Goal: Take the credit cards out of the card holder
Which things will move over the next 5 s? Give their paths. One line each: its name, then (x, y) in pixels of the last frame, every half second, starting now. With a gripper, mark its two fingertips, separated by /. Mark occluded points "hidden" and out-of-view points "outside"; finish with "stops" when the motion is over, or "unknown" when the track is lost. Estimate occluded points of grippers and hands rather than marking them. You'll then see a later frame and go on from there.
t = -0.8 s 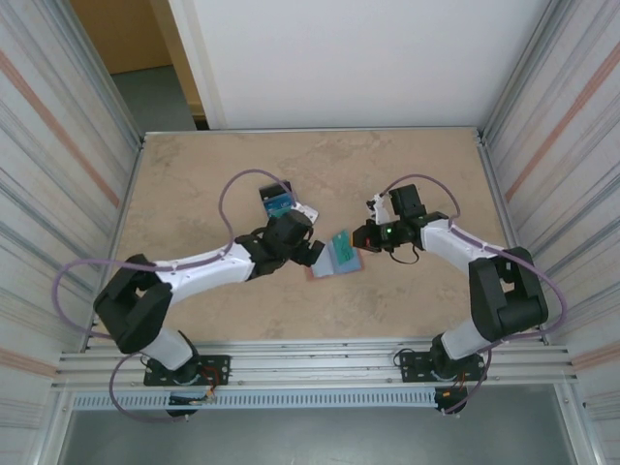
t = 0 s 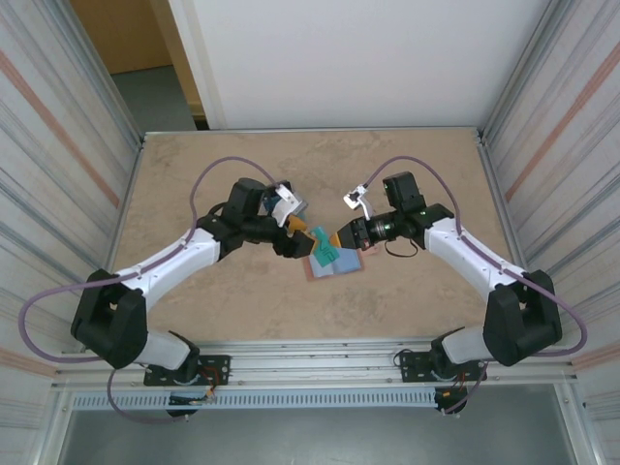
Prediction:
teal credit card: (323, 246) (314, 238) (306, 229) (303, 225) (303, 222) (305, 222) (312, 239) (312, 249) (300, 237) (287, 218) (287, 217)
robot's left gripper: (308, 229)/(319, 244) (321, 247)/(321, 247) (309, 235)/(310, 236) (296, 222)/(296, 222) (300, 221)/(300, 221) (293, 216)/(300, 224) (302, 225)/(307, 240) (312, 245)/(313, 250) (301, 227)/(301, 227) (285, 209)/(285, 209) (291, 205)/(291, 205)
robot's right gripper: (330, 239)/(330, 239) (330, 238)/(330, 238) (336, 234)/(342, 229) (317, 234)/(323, 229) (310, 222)/(311, 221) (315, 226)/(315, 226) (322, 248)/(322, 247) (318, 253)/(319, 252) (316, 259)/(328, 237) (322, 239)/(345, 223) (324, 236)/(350, 221)

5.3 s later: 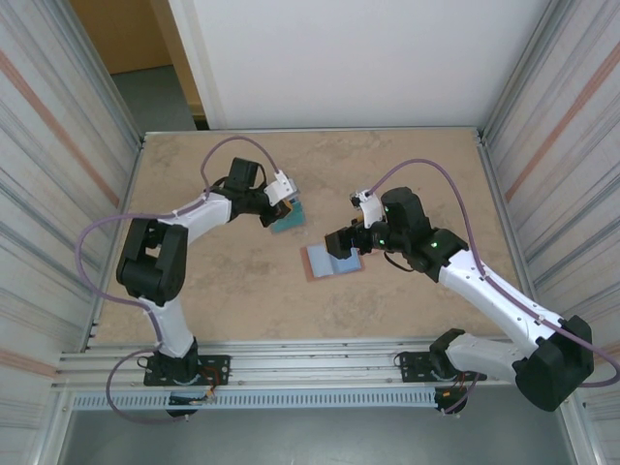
robot's left gripper: (292, 208)/(293, 208) (295, 206)/(295, 206) (292, 203)/(292, 203) (290, 203)/(291, 205) (288, 204)/(290, 207) (268, 188)/(277, 200) (208, 205)/(243, 218) (193, 221)/(229, 227) (198, 217)/(231, 224) (192, 212)/(225, 216) (193, 214)/(225, 217)
robot's right gripper: (325, 235)/(351, 221) (324, 235)/(350, 221) (324, 236)/(350, 222) (324, 236)/(350, 222) (324, 236)/(350, 221) (352, 220)/(382, 211) (383, 221)/(418, 219) (399, 229)/(435, 228) (419, 218)/(454, 221) (408, 219)/(441, 219) (413, 211)/(445, 213)

